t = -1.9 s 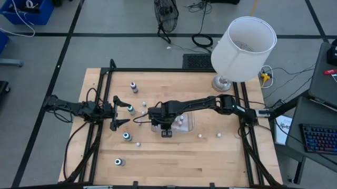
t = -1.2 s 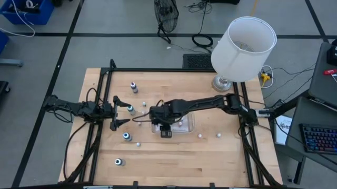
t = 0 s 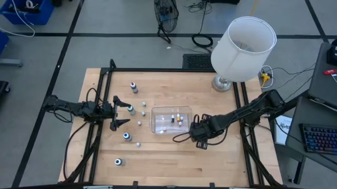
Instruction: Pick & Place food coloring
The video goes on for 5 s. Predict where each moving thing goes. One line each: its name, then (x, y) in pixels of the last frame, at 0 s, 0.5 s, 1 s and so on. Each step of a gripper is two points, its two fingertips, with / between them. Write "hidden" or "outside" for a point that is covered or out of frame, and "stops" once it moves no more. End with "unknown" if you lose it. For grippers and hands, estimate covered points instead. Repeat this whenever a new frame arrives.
robot's right gripper: (198, 137)/(199, 129) (197, 139)/(199, 132) (197, 139)/(199, 132) (199, 138)/(200, 133) (201, 137)/(201, 135) (205, 121)/(206, 119) (178, 105)/(178, 102) (172, 121)/(172, 119) (169, 125)/(169, 123) (170, 125)/(170, 123) (168, 128)/(168, 124)

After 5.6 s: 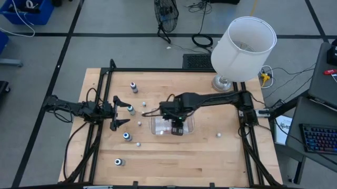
robot's right gripper: (176, 127)/(176, 122) (210, 133)/(212, 127) (218, 136)/(222, 130) (217, 136)/(221, 131) (216, 137)/(220, 132) (216, 137)/(218, 133) (208, 135)/(208, 133) (192, 122)/(192, 120) (184, 127)/(184, 125) (181, 126)/(181, 124) (183, 128)/(183, 126)

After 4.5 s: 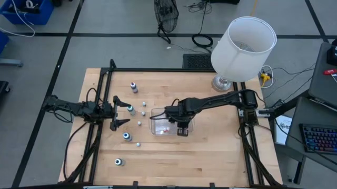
robot's left gripper: (132, 106)/(131, 120) (132, 106)/(131, 120) (132, 106)/(131, 120) (132, 106)/(131, 120) (132, 106)/(131, 120) (132, 106)/(131, 120) (132, 106)/(131, 120) (132, 106)/(131, 120) (132, 106)/(131, 120) (132, 106)/(131, 120) (129, 99)/(131, 112)
robot's right gripper: (181, 126)/(181, 124) (183, 128)/(183, 126) (182, 130)/(183, 125) (181, 130)/(182, 124) (188, 130)/(188, 124) (206, 121)/(206, 114) (216, 115)/(215, 109) (215, 119)/(213, 113) (212, 121)/(211, 115) stops

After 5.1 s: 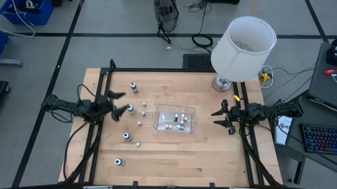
robot's left gripper: (126, 92)/(130, 103) (121, 83)/(130, 90) (128, 82)/(139, 89) (140, 91)/(149, 100) (142, 101)/(150, 110) (141, 102)/(149, 110) (140, 101)/(148, 110) (142, 103)/(147, 108) (144, 105)/(145, 106) (145, 98)/(146, 99) (164, 98)/(165, 100)

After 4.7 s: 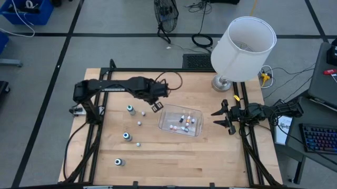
robot's left gripper: (153, 96)/(154, 98) (167, 104)/(168, 106) (172, 115)/(173, 117) (172, 118)/(172, 119) (171, 117)/(172, 122) (168, 107)/(169, 115) (151, 101)/(155, 107) (143, 108)/(149, 113) (142, 110)/(148, 115) stops

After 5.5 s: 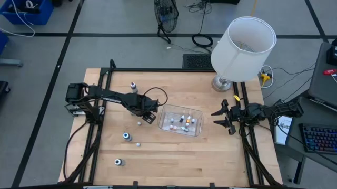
robot's left gripper: (143, 112)/(147, 115) (143, 111)/(147, 115) (143, 112)/(147, 115) (144, 113)/(145, 114) (149, 113)/(150, 114) (156, 108)/(157, 109) (165, 106)/(166, 107) (168, 113)/(168, 114) (167, 116)/(168, 118) (166, 111)/(168, 116) (152, 110)/(155, 114)

